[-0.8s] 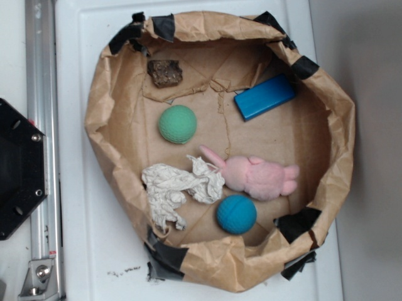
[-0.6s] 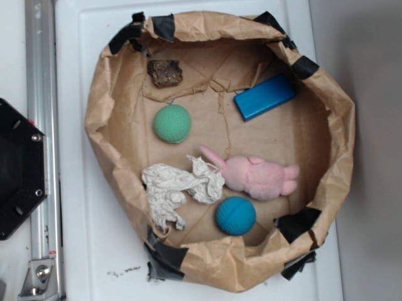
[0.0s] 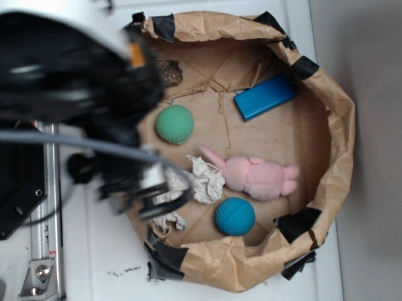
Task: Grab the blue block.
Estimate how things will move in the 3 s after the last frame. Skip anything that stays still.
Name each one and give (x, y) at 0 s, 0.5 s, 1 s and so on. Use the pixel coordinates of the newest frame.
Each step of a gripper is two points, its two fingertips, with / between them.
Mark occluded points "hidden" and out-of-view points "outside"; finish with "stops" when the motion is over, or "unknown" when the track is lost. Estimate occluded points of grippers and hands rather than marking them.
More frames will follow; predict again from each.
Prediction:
blue rectangular block: (264, 97) (264, 97) (265, 98) (266, 99) (267, 102) (259, 106) (250, 114)
robot's right gripper: (118, 92)/(137, 177) (204, 84)/(237, 139) (226, 89)/(261, 132) (245, 81)/(280, 124) (255, 80)/(286, 125) (254, 93)/(274, 127) (245, 105)/(262, 145)

